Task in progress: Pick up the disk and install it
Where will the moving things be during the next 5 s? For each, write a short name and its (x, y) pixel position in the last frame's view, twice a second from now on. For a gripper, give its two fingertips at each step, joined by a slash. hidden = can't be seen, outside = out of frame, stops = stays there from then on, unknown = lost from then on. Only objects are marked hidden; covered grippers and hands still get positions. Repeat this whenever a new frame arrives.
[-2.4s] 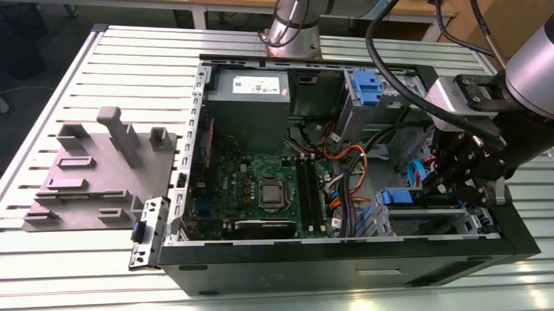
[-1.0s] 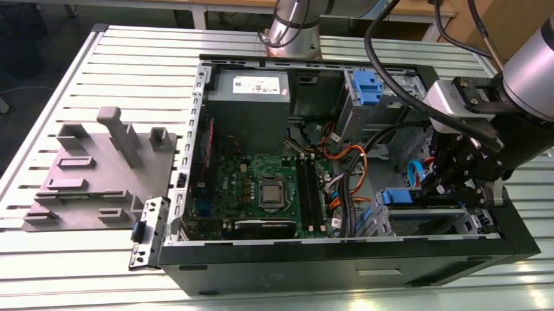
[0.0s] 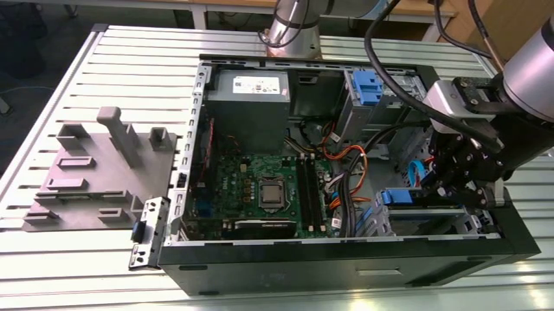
gripper: (431, 185)/(435, 194) (435, 180)/(439, 190) (439, 177)/(443, 186) (440, 175)/(444, 185) (442, 173)/(446, 183) (442, 173)/(446, 183) (445, 173)/(449, 183) (448, 173)/(452, 182) (447, 169)/(451, 179) (446, 165)/(450, 174) (446, 162)/(450, 171)

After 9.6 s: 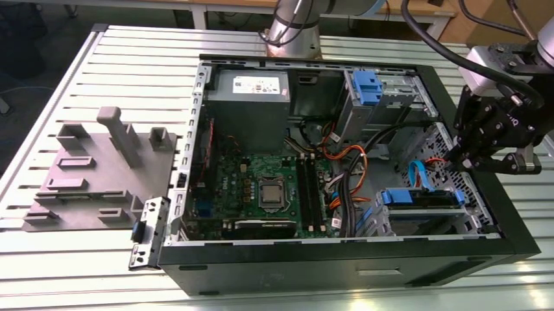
gripper: (455, 159)/(459, 168) (455, 159)/(459, 168) (456, 161)/(458, 165) (456, 161)/(458, 165) (451, 161)/(453, 165) (448, 163)/(450, 167) (448, 168)/(450, 173) (449, 174)/(451, 178) (450, 176)/(452, 181) (452, 181)/(454, 185) (453, 183)/(455, 187)

